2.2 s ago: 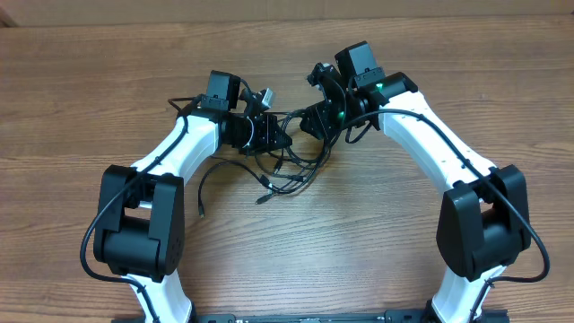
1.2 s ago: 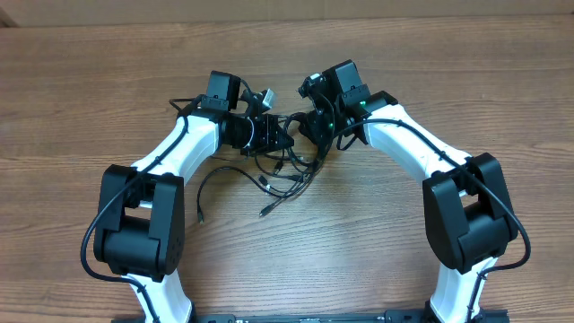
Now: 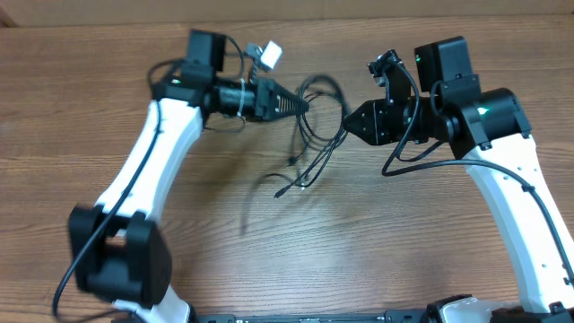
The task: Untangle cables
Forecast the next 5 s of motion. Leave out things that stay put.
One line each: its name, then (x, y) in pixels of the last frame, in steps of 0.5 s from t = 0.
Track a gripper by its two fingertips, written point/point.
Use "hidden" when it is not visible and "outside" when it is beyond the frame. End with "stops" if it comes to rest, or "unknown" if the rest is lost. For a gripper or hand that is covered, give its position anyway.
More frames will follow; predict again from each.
short black cable: (309, 154) (307, 165) (307, 160) (311, 153) (318, 150) (326, 150) (330, 151) (330, 151) (330, 151) (320, 157) (299, 171)
long black USB cable: (317, 127) (310, 132) (305, 128) (306, 121) (312, 118) (319, 118) (323, 118) (325, 118) (326, 118) (317, 123) (300, 132)
thin black cable: (315, 131) (309, 135) (303, 132) (304, 125) (309, 121) (315, 118) (319, 117) (321, 117) (323, 118) (315, 124) (298, 134)
robot's left gripper: (307, 110)/(307, 110) (303, 116)/(303, 116) (299, 111)/(299, 111) (306, 109)/(306, 109) (315, 114)/(315, 114) (304, 105)/(304, 105) (288, 95)/(310, 89) (304, 116)/(321, 109) (313, 109)/(326, 104) (313, 107)/(313, 107) (298, 121)/(298, 121)
robot's right gripper: (347, 125)/(352, 124) (326, 109)/(341, 111) (305, 104)/(313, 114) (295, 86)/(303, 96) (350, 83)/(357, 91) (357, 114)/(366, 121) (367, 115)/(380, 124) (374, 125)/(391, 134) (376, 125)/(393, 135) (364, 121)/(380, 128) (322, 124)/(338, 124)

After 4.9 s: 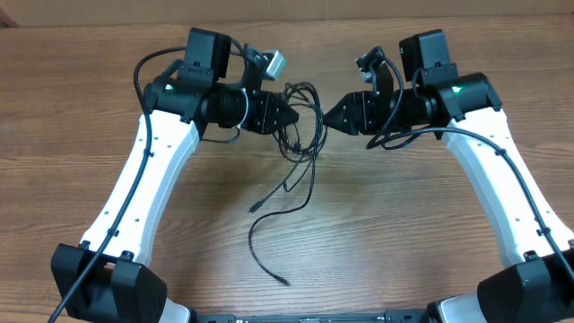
long black USB cable: (300, 132) (303, 134) (294, 136) (288, 139) (295, 141) (293, 143) (291, 143) (291, 144) (301, 142) (308, 134) (289, 127)
thin black cable: (297, 134) (300, 135) (291, 139) (285, 142) (292, 145) (290, 147) (289, 148) (289, 148) (299, 146) (306, 137) (289, 130)
robot's left gripper: (296, 116)/(297, 116) (302, 123)/(302, 123) (291, 119)/(291, 119) (290, 114)/(290, 114) (298, 121)/(298, 120) (296, 124)/(296, 124) (298, 123)/(298, 123) (299, 122)/(299, 122) (299, 121)/(299, 121) (298, 106)/(298, 106) (273, 112)/(273, 112)
robot's right gripper: (327, 121)/(343, 121) (332, 126)/(350, 130) (336, 125)/(370, 133) (332, 124)/(373, 133) (332, 124)/(373, 133) (332, 124)/(373, 133) (332, 124)/(373, 133) (332, 124)/(373, 133) (332, 124)/(373, 133) (329, 124)/(370, 134) (310, 131)/(340, 136)

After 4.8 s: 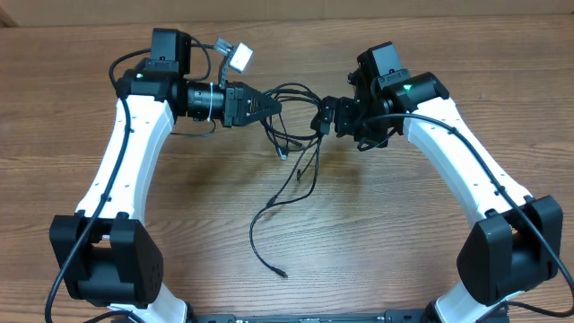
short black cable: (298, 164) (285, 166) (292, 149) (300, 140) (312, 127) (318, 131) (319, 147) (326, 142) (334, 137) (336, 137) (331, 146)
long black USB cable: (294, 126) (281, 128) (285, 109) (290, 103) (303, 99) (310, 106) (303, 118) (302, 118) (301, 117) (299, 120) (294, 128)
thin black cable: (295, 128) (280, 132) (283, 113) (287, 107) (302, 102) (310, 109) (303, 123) (304, 123) (304, 123) (303, 126) (298, 134)
robot's left gripper: (279, 106)/(279, 106) (275, 102)/(275, 102) (279, 79)/(279, 79) (289, 81)/(289, 81) (293, 81)/(293, 81) (298, 87)/(298, 87) (296, 90)/(297, 90) (296, 89)/(296, 89) (256, 103)/(256, 103) (232, 104)/(232, 104) (257, 102)/(257, 102)
robot's right gripper: (316, 125)/(354, 135) (311, 94)/(332, 97) (278, 77)/(290, 92) (272, 53)/(287, 76) (302, 96)/(334, 119) (311, 87)/(340, 103) (307, 96)/(327, 107) (288, 101)/(288, 102) (365, 60)/(365, 60) (442, 119)/(456, 131) (307, 157)/(327, 145)

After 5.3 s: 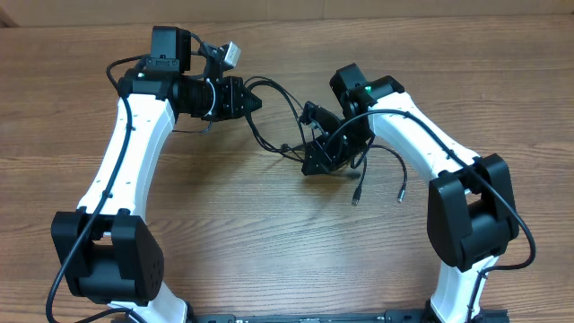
short black cable: (327, 151) (291, 137) (300, 133) (317, 149) (315, 156) (310, 157) stops
long black USB cable: (291, 133) (266, 111) (271, 111) (297, 128) (291, 140) (282, 144) stops
thin black cable: (295, 138) (267, 116) (272, 111) (298, 129) (292, 141) (286, 142) stops
robot's left gripper: (261, 104)/(261, 104) (204, 57)/(204, 57) (223, 79)/(223, 79) (287, 151)/(295, 151) (234, 134)/(277, 131) (217, 166)/(234, 157) (226, 168)/(226, 168) (225, 136)/(225, 136) (217, 161)/(227, 156) (215, 174)/(223, 170) (211, 168)/(217, 165)
robot's right gripper: (305, 170)/(319, 161) (325, 182)/(325, 182) (385, 118)/(392, 121) (351, 114)/(371, 123) (360, 123)/(387, 131) stops

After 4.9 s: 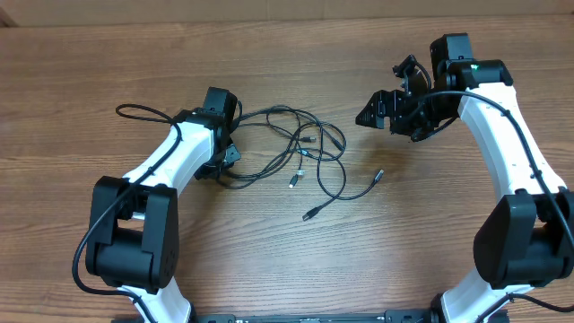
short black cable: (309, 157) (309, 157) (298, 158) (278, 160) (259, 161) (257, 157) (259, 153) (274, 154) (293, 154) stops
long black USB cable: (281, 147) (281, 147) (268, 145) (246, 142) (224, 140) (223, 135) (226, 138) (244, 142) (267, 140) (272, 139) (272, 139)
thin black cable: (284, 144) (284, 144) (267, 140) (239, 133) (210, 127) (209, 126) (213, 132) (237, 135) (267, 130) (273, 128) (273, 128)
robot's left gripper: (210, 169)/(218, 165) (213, 172)/(217, 170) (217, 141)/(218, 141) outside outside outside outside outside outside (198, 69)/(212, 62) (238, 137)/(257, 133)
robot's right gripper: (359, 122)/(389, 129) (359, 120)/(388, 127) (358, 118)/(386, 125) (349, 83)/(366, 87) (264, 115)/(293, 121) (269, 105)/(298, 114) (250, 116)/(275, 121) (219, 116)/(245, 118) (305, 117)/(336, 130) (345, 113)/(378, 128) (352, 112)/(386, 127)

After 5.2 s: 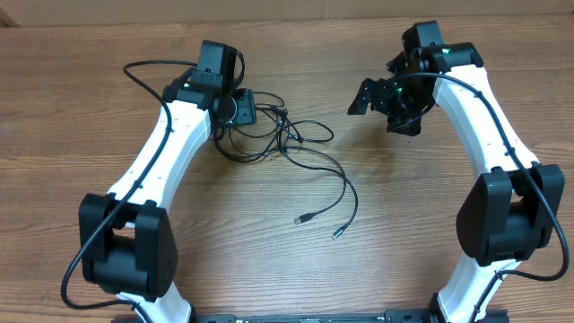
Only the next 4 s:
short black cable: (297, 153) (283, 146) (242, 60) (60, 78) (52, 130) (56, 136) stops
long black USB cable: (272, 139) (255, 133) (245, 162) (244, 178) (244, 178) (244, 178) (244, 178) (295, 129) (290, 121)
thin black cable: (273, 128) (249, 118) (259, 156) (271, 178) (271, 178) (271, 178) (271, 178) (308, 147) (319, 164)
robot's left gripper: (223, 116)/(249, 112) (239, 103)/(239, 103) outside outside outside/(27, 62) (196, 84)/(241, 78) (244, 184)/(274, 184) (278, 93)/(279, 93) outside
robot's right gripper: (352, 113)/(386, 128) (346, 116)/(377, 128) (279, 107)/(297, 114) (309, 114)/(339, 124) (313, 121)/(344, 129) (353, 92)/(384, 105) (352, 106)/(384, 120) (355, 109)/(381, 120) (354, 87)/(382, 98)

